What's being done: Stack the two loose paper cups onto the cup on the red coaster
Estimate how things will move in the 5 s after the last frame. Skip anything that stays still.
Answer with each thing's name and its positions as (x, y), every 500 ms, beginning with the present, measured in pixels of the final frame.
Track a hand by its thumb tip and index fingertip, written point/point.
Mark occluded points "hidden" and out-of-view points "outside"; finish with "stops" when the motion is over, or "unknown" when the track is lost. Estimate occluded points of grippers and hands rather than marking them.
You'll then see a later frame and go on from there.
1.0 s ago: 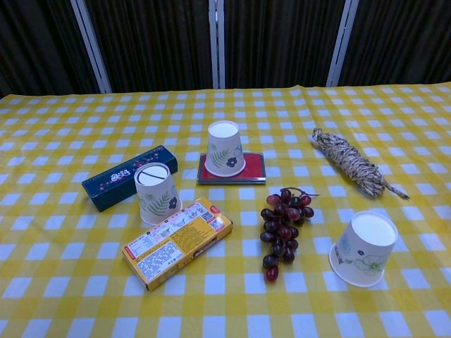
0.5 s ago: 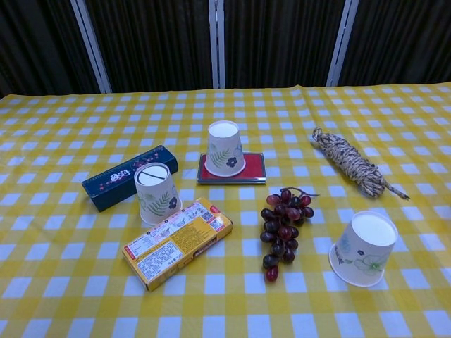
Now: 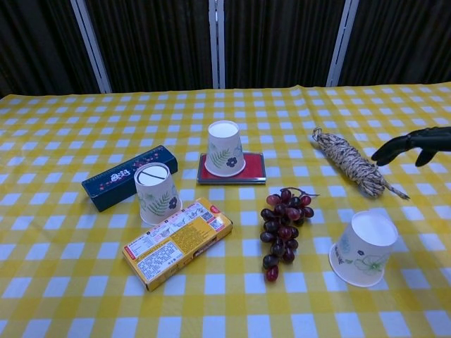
white paper cup with green flower print: (362, 249) (362, 249) (365, 233) (329, 124) (259, 93) (243, 108) (229, 108) (223, 135) (223, 143) stops
right robot hand: (450, 236)/(372, 158) (407, 262)/(340, 203) (386, 237)/(347, 203) (344, 120)/(319, 91) (266, 86)/(250, 61) (245, 102)/(229, 80) (230, 103)/(215, 81) (246, 118)/(210, 59) (304, 116)/(261, 43) (445, 143)/(391, 54) outside

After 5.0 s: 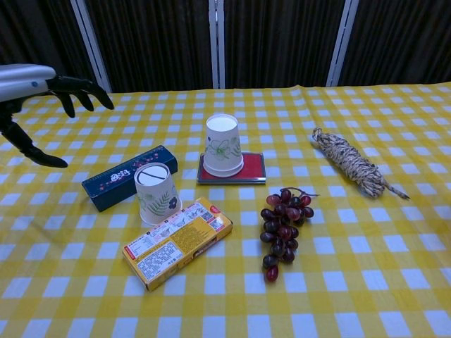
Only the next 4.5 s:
white paper cup with black-marked base: (157, 194) (157, 194) (157, 194) (156, 192) (168, 125) (203, 80) (212, 100) (223, 118) (223, 139) (223, 139)
left robot hand: (67, 165)/(113, 108) (116, 184)/(160, 136) (153, 201)/(195, 159) (161, 194)/(170, 175) (173, 123)/(178, 103) (211, 75)/(214, 55) (220, 94)/(227, 73) (229, 106)/(252, 73) (216, 106)/(250, 32) (70, 89)/(82, 1)

